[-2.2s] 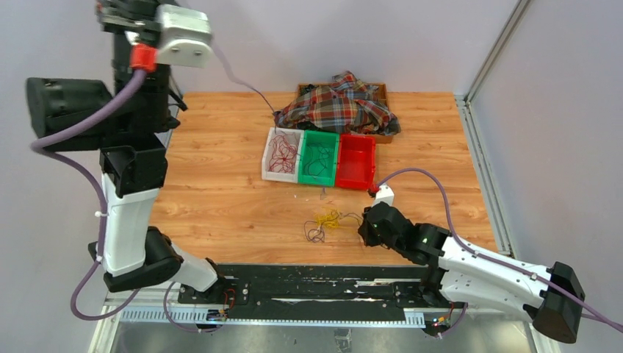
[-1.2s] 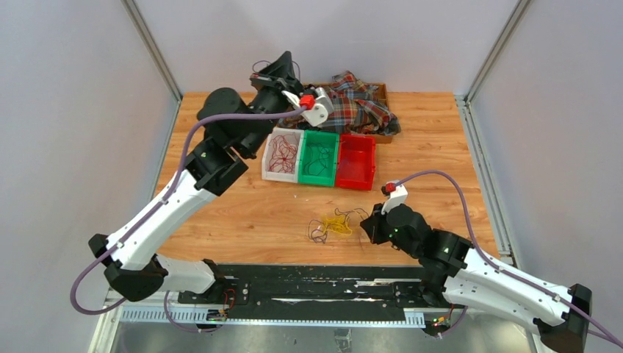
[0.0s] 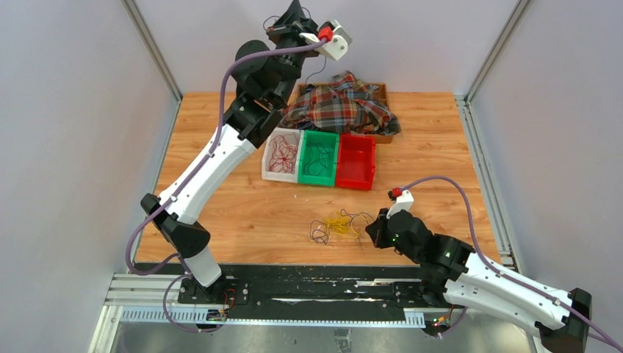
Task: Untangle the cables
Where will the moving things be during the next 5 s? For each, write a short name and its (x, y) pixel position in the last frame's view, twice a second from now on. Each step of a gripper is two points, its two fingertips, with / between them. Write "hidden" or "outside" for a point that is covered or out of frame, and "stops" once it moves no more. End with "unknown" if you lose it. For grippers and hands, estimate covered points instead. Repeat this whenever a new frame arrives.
dark thin cable: (310, 60) (305, 70) (307, 90) (312, 119) (318, 147) (319, 161) stops
robot's left gripper: (299, 2)/(299, 2) (311, 34)/(311, 34) (312, 28)/(312, 28) (316, 65)/(316, 65) (315, 94)/(315, 94) (327, 127)/(327, 127) (333, 138)/(333, 138) (316, 140)/(317, 141) (317, 123)/(325, 143) (332, 134)/(335, 147) (322, 148)/(325, 160)

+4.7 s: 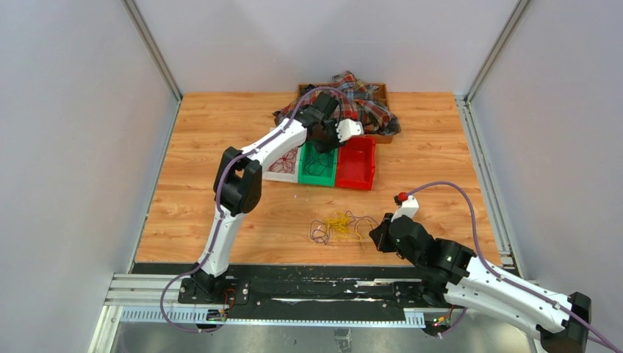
purple thin cable: (338, 227) (338, 227) (339, 228) (340, 230) (335, 220) (327, 200) (319, 181) (307, 143) (260, 84) (257, 62) (308, 79)
robot's left gripper: (328, 145)/(329, 152) (316, 142)/(321, 165) (304, 196)/(307, 219) (314, 213)/(322, 230) (313, 222)/(313, 222) (313, 181)/(313, 181) (308, 149)/(308, 149) (297, 99)/(297, 99) (246, 16)/(246, 16) (249, 8)/(249, 8) (301, 46)/(301, 46)
robot's right gripper: (372, 232)/(372, 232) (371, 231)/(372, 231) (373, 234)/(374, 234) (376, 235)/(376, 235) (373, 231)/(389, 232) (344, 204)/(363, 195) (299, 192)/(314, 177) (290, 193)/(299, 184) (294, 212)/(303, 207) (304, 210)/(317, 204) (325, 167)/(341, 163)

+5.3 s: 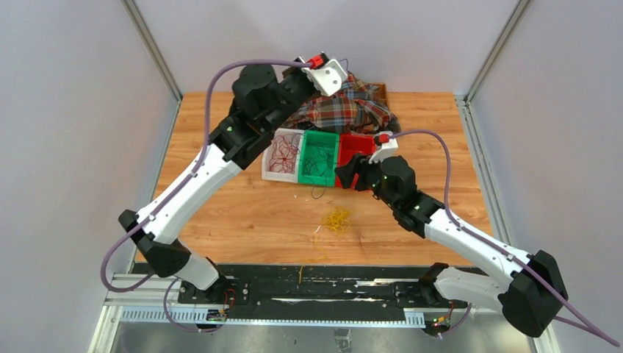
purple thin cable: (338, 88) (319, 148) (321, 137) (320, 140) (319, 154) (318, 158) stops
robot's left gripper: (324, 57)/(324, 57) (322, 77)/(322, 77) (329, 60)/(329, 60) (326, 59)/(326, 59) (323, 105)/(323, 105) (322, 134)/(322, 134) (318, 150)/(318, 150) (317, 135)/(324, 158) (309, 121)/(319, 148) (295, 146)/(307, 171) (308, 214)/(313, 238)
robot's right gripper: (336, 168)/(353, 166) (354, 181)/(370, 180) (361, 186)/(378, 186) (362, 187)/(377, 187) (363, 187)/(379, 188) (366, 186)/(382, 187) (372, 185)/(387, 187) (371, 187)/(387, 188) (351, 206)/(368, 209) (347, 211)/(350, 212) (351, 205)/(359, 207)

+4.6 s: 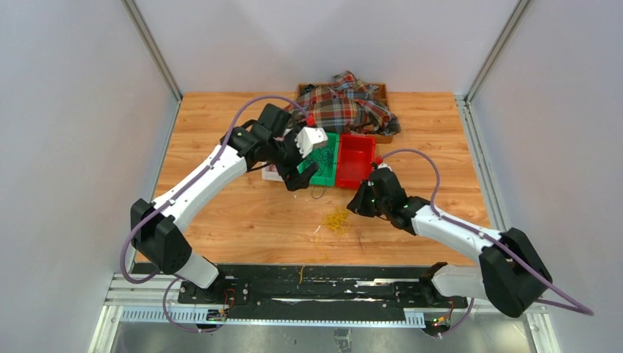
long yellow cable: (337, 220) (337, 220) (337, 220) (328, 211) (317, 199) (307, 197) (313, 203) (311, 194) (312, 165) (301, 126) (300, 133)
yellow tangled bundle: (337, 220) (337, 220) (337, 220) (329, 212) (320, 201) (310, 199) (318, 208) (316, 205) (322, 216) (320, 212) (306, 209)
robot's left gripper: (298, 162)/(309, 186) (308, 212)/(316, 235) (311, 223)/(321, 234) (316, 230)/(316, 230) (318, 182)/(318, 182) (310, 185)/(310, 185) (312, 187)/(312, 187) (315, 175)/(315, 175) (311, 129)/(311, 129) (283, 63)/(283, 63) (259, 42)/(259, 42)
robot's right gripper: (348, 206)/(350, 206) (355, 205)/(363, 207) (372, 196)/(382, 198) (373, 196)/(383, 198) (342, 189)/(355, 181) (313, 192)/(321, 179) (311, 186)/(317, 176) (312, 189)/(317, 183) (315, 206)/(320, 201) (318, 213)/(324, 208) (326, 214)/(336, 207)

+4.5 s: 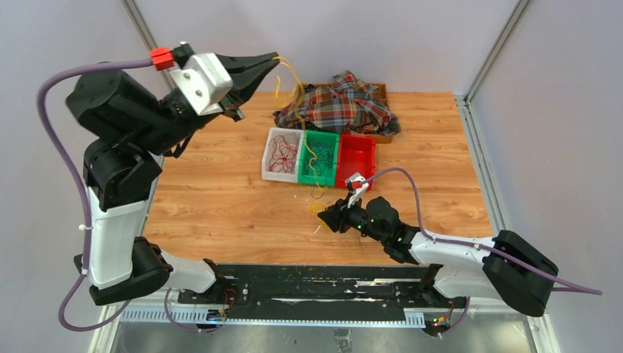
long yellow cable: (300, 122) (300, 134) (301, 146) (301, 156) (301, 154) (294, 142) (273, 114) (235, 68) (166, 48) (211, 115) (260, 136)
yellow tangled bundle: (320, 212) (304, 209) (288, 206) (275, 204) (275, 204) (280, 207) (294, 207) hidden (311, 229) stops
robot's left gripper: (279, 56)/(279, 56) (257, 40)/(257, 40) (278, 89)/(278, 89) (307, 130)/(307, 130) (305, 128)/(305, 128) (299, 112)/(299, 112) (267, 73)/(267, 73) (209, 15)/(209, 15) outside outside (305, 69)/(305, 69)
robot's right gripper: (318, 213)/(324, 209) (327, 213)/(338, 207) (315, 186)/(335, 171) (304, 194)/(321, 177) (311, 202)/(326, 187) (288, 189)/(305, 172) (273, 177)/(285, 167) (283, 203)/(292, 197) (288, 215)/(296, 210) (285, 207)/(300, 198) (317, 177)/(335, 170)

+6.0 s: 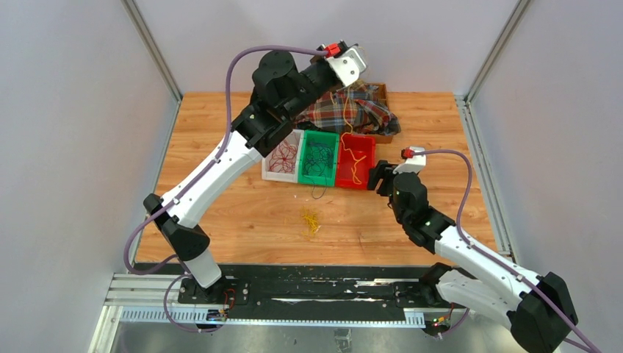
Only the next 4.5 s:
long yellow cable: (350, 135) (354, 129) (357, 135) (353, 146) (347, 157) (345, 162) (355, 146) (357, 150) (356, 159) (355, 168)
robot's left gripper: (358, 47)/(358, 47) (363, 45)/(363, 45) (360, 68)/(360, 68) (354, 101)/(354, 101) (347, 125)/(347, 125) (341, 136)/(341, 136) (363, 104)/(363, 104) (374, 122)/(374, 122) (360, 135)/(360, 135) (358, 144)/(362, 153)
robot's right gripper: (371, 168)/(392, 171) (376, 170)/(395, 173) (383, 175)/(404, 178) (385, 184)/(406, 185) (382, 187)/(406, 188) (383, 187)/(407, 188) (385, 187)/(410, 188) (391, 183)/(416, 187) stops

